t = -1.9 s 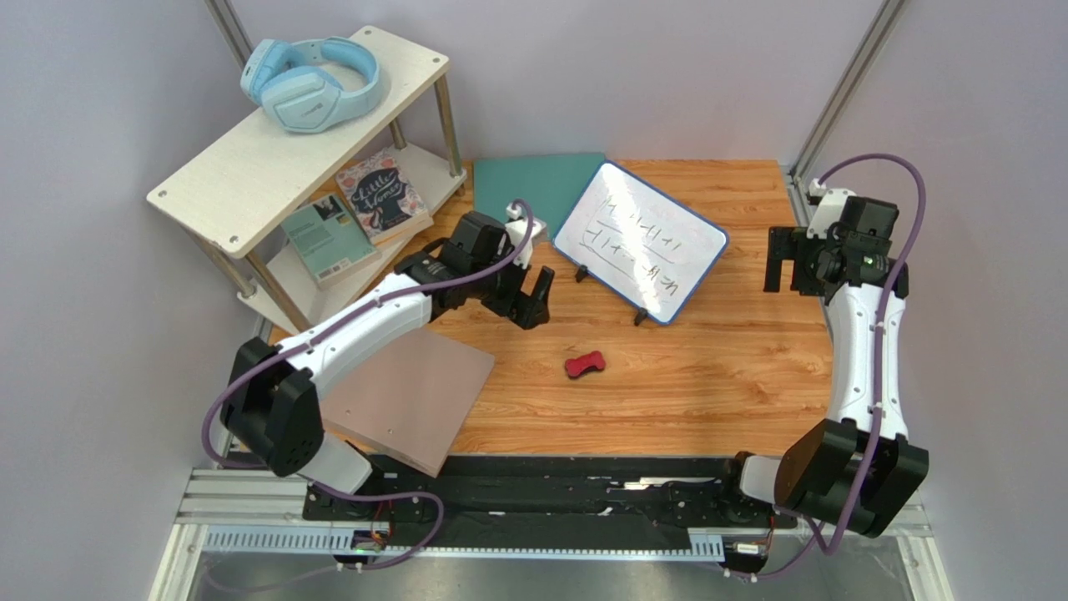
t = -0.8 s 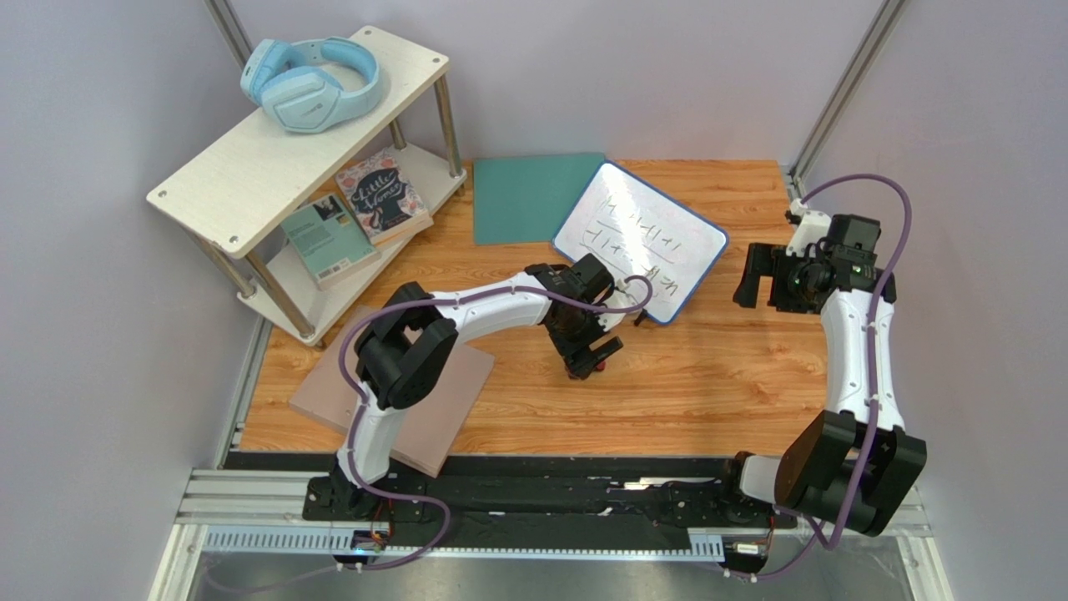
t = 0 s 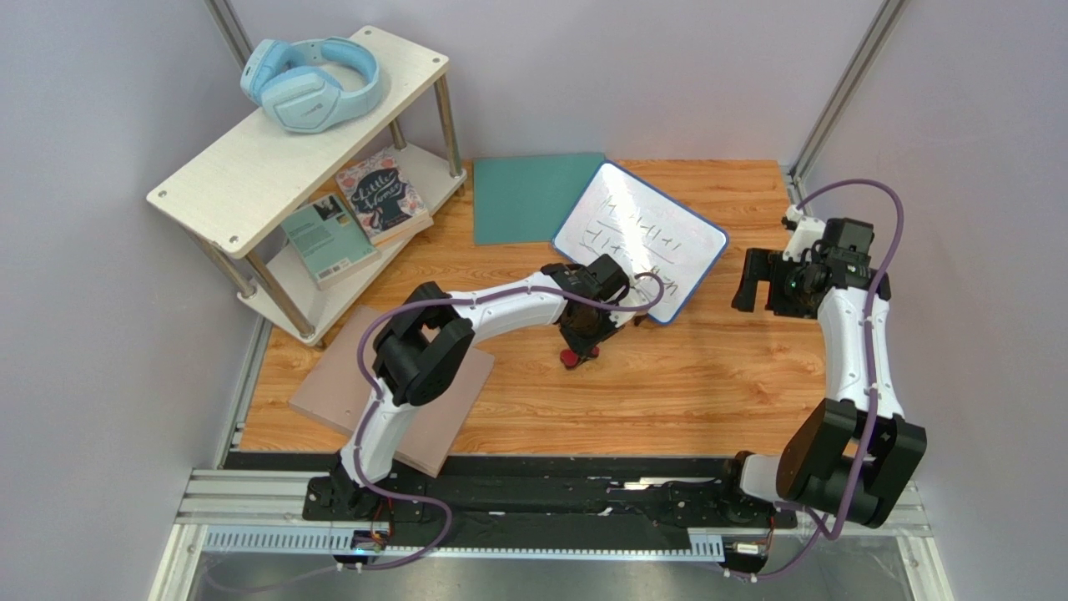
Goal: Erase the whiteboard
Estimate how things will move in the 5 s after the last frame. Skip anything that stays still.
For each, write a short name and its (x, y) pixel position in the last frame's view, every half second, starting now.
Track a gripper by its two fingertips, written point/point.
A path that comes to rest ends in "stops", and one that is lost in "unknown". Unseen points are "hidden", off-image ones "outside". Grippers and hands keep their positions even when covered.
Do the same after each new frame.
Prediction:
red bone-shaped eraser: (579, 354) (566, 329) (585, 285) hidden hidden hidden hidden hidden hidden hidden (612, 202)
robot's left gripper: (584, 355)/(585, 355) (571, 330)/(571, 330) (587, 281)/(587, 281) (595, 234)/(595, 234) (607, 209)/(607, 209) (620, 205)/(620, 205) (659, 231)/(659, 231) (679, 249)/(679, 249) (609, 199)/(609, 199) (621, 201)/(621, 201) (653, 210)/(653, 210)
robot's right gripper: (732, 301)/(777, 311) (719, 269)/(754, 276) (714, 234)/(735, 241) (706, 239)/(710, 240) (703, 245)/(703, 245) (706, 248)/(706, 248) stops

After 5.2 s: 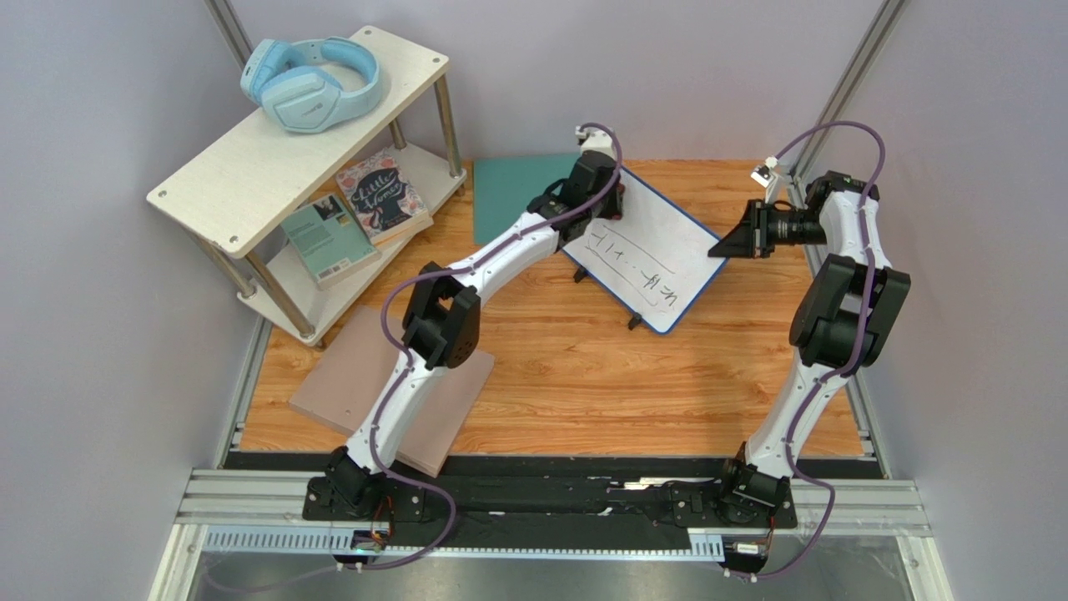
red bone-shaped eraser: (612, 202) (583, 233) hidden hidden hidden hidden hidden (628, 246) (681, 276) (698, 291) (680, 297)
robot's left gripper: (615, 197)/(615, 197) (588, 232)/(588, 232) (623, 254)/(623, 254) (625, 249)/(625, 249) (602, 198)/(602, 198) (607, 212)/(607, 212) (606, 221)/(606, 221) (622, 237)/(622, 237) (697, 288)/(697, 288) (695, 289)/(695, 289) (675, 289)/(675, 289)

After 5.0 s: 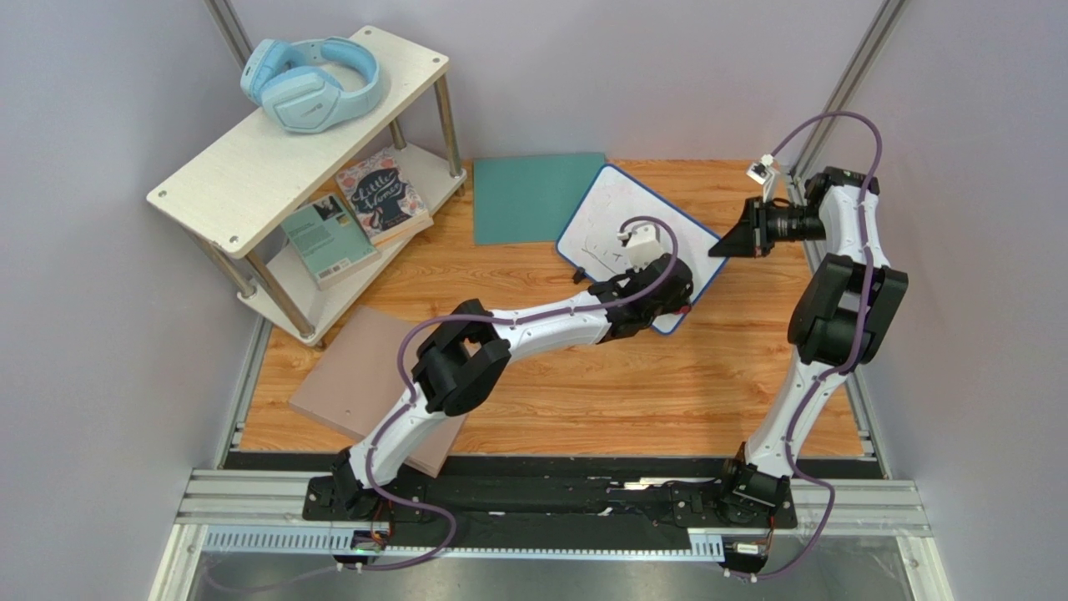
red bone-shaped eraser: (681, 297) (661, 298) (628, 286) (610, 254) (590, 230) (613, 243) (600, 263) (601, 255) (626, 227) (601, 244) (621, 243)
robot's left gripper: (676, 289)/(676, 289) (648, 292)/(648, 292) (615, 279)/(615, 279) (597, 246)/(597, 246) (585, 223)/(585, 223) (617, 243)/(617, 243) (594, 256)/(594, 256) (602, 247)/(602, 247) (629, 219)/(629, 219) (599, 241)/(599, 241) (621, 235)/(621, 235)

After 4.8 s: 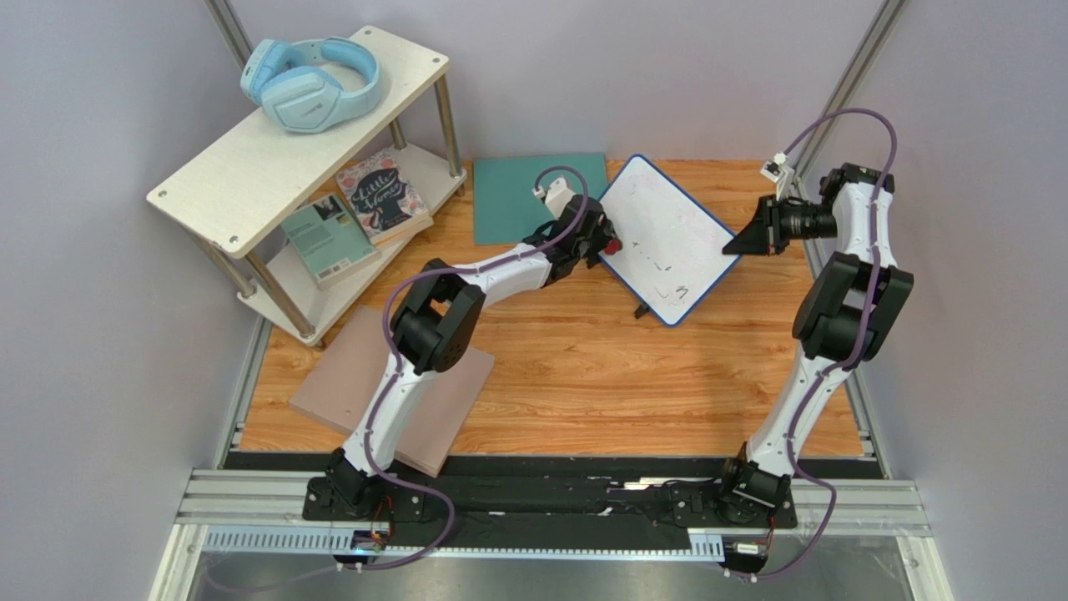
red bone-shaped eraser: (609, 239) (640, 250) (679, 277) (684, 288) hidden hidden (661, 260) hidden hidden hidden hidden
robot's left gripper: (612, 234)/(612, 234) (640, 244)/(640, 244) (680, 270)/(680, 270) (696, 299)/(696, 299) (656, 220)/(656, 220) (638, 256)/(638, 256) (659, 258)/(659, 258) (669, 281)/(669, 281) (676, 299)/(676, 299) (691, 274)/(691, 274) (699, 300)/(699, 300)

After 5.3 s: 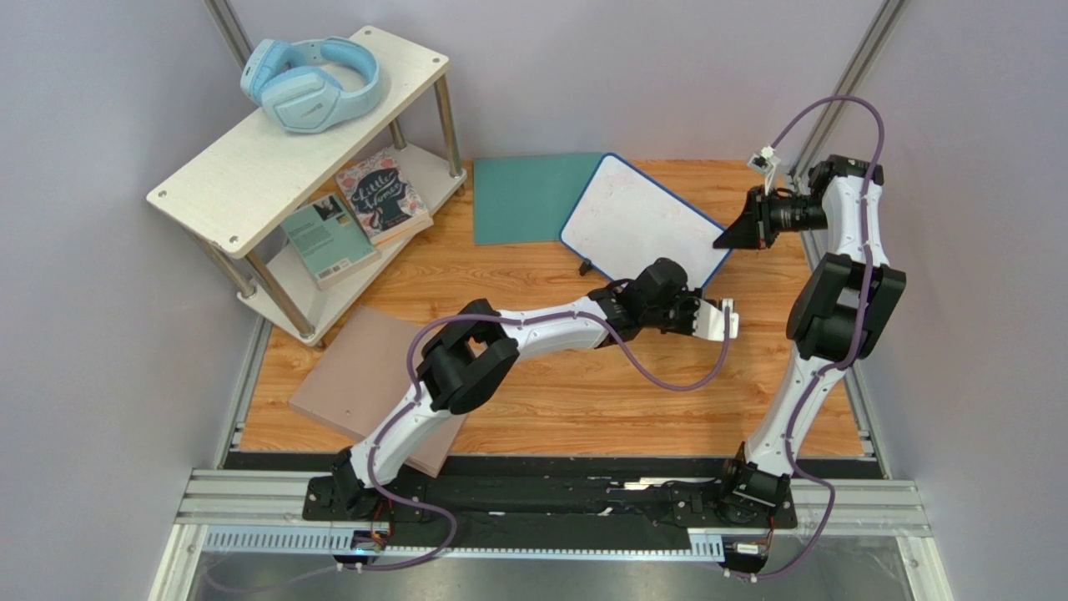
red bone-shaped eraser: hidden hidden (688, 266) (673, 269) hidden hidden hidden (648, 254) (595, 208) (543, 189) (531, 208)
robot's left gripper: (701, 311)/(701, 311) (695, 282)/(695, 282) (685, 256)/(685, 256) (670, 269)/(670, 269) (660, 300)/(660, 300) (661, 298)/(661, 298) (664, 284)/(664, 284) (657, 263)/(657, 263) (580, 191)/(580, 191) (544, 194)/(544, 194) (536, 207)/(536, 207)
robot's right gripper: (715, 246)/(715, 246) (714, 243)/(714, 243) (715, 242)/(715, 242) (714, 243)/(714, 243) (714, 243)/(714, 243) (715, 242)/(716, 242) (719, 234)/(719, 234) (717, 232)/(717, 232) (713, 231)/(713, 231) (707, 235)/(707, 235) (705, 229)/(708, 224)

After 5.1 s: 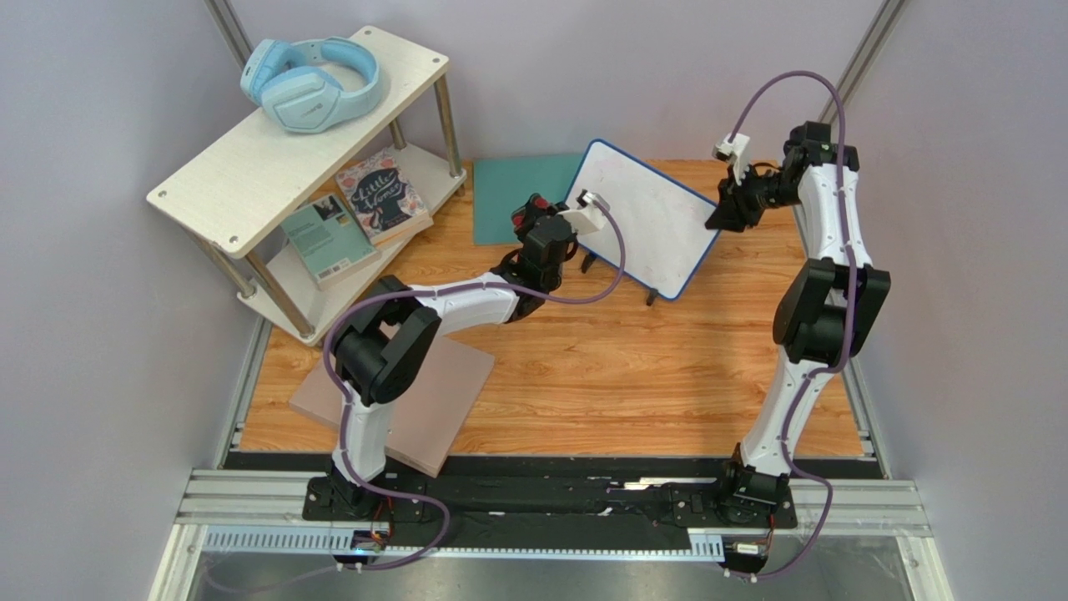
red bone-shaped eraser: (529, 210) (510, 207) (507, 217) (507, 224) hidden hidden hidden hidden hidden hidden hidden
robot's left gripper: (535, 209)/(535, 209) (514, 206)/(514, 206) (513, 217)/(513, 217) (512, 224)/(512, 224) (513, 230)/(513, 230) (512, 241)/(512, 241) (510, 248)/(510, 248) (509, 249)/(509, 249) (510, 252)/(510, 252) (517, 257)/(517, 258) (544, 260)/(555, 276)
robot's right gripper: (706, 229)/(710, 223) (709, 233)/(718, 221) (709, 236)/(719, 222) (704, 233)/(713, 217) (703, 235)/(713, 216) (702, 235)/(713, 217) (708, 237)/(717, 221) (709, 238)/(719, 224) (702, 249)/(715, 229) (703, 250)/(723, 225) (722, 242)/(750, 219)

